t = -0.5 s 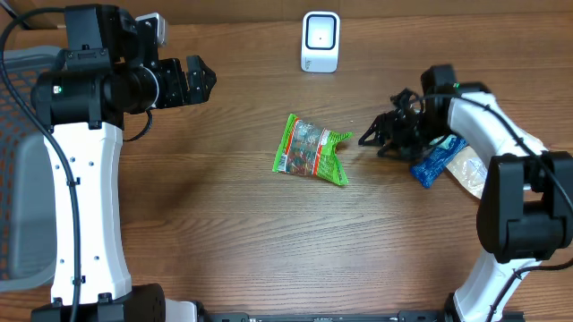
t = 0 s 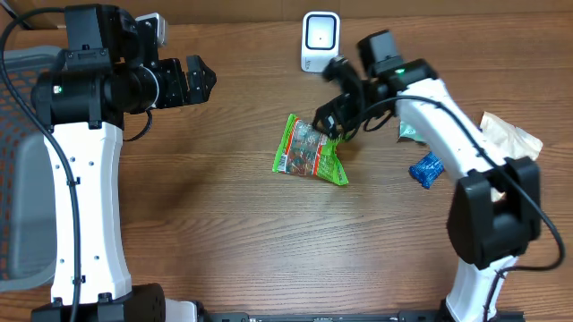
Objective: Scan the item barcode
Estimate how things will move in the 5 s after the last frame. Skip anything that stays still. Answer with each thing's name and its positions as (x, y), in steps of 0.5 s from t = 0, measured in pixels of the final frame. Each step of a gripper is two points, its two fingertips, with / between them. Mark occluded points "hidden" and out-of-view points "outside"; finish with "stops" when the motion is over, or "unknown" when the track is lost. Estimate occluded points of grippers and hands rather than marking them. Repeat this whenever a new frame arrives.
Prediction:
green snack bag: (312, 150) (312, 154) (313, 158) (319, 142) (335, 131) (342, 69) (345, 14) (345, 16) (339, 15) (314, 32) (304, 93)
robot's right gripper: (314, 131)/(341, 110) (313, 163)/(330, 142) (314, 160)/(314, 160) (330, 152)/(330, 152) (351, 150)/(351, 150) (350, 79)/(350, 79) (349, 22)/(349, 22) (347, 18)/(347, 18) (340, 19)/(340, 19) (324, 20)/(324, 20) (304, 96)/(304, 95)

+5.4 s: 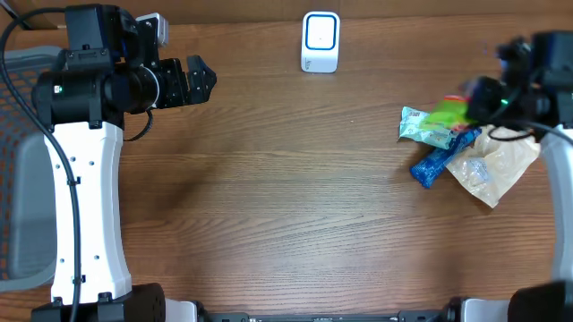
green snack bag: (455, 113) (482, 144) (487, 145) (492, 146) stops
beige plastic pouch: (494, 161) (500, 176) stops
robot's left gripper: (163, 87)/(210, 78) (163, 87)/(210, 78) (163, 87)/(210, 78) (163, 87)/(210, 78) (163, 87)/(210, 78) (163, 87)/(210, 78) (162, 88)/(209, 79) (145, 123)/(201, 130) (154, 178)/(206, 183) (162, 186)/(211, 190) (162, 186)/(211, 190)
robot's right gripper: (471, 104)/(471, 104) (460, 113)/(491, 136) (468, 158)/(514, 165) (455, 149)/(514, 139) (412, 186)/(458, 176) stops

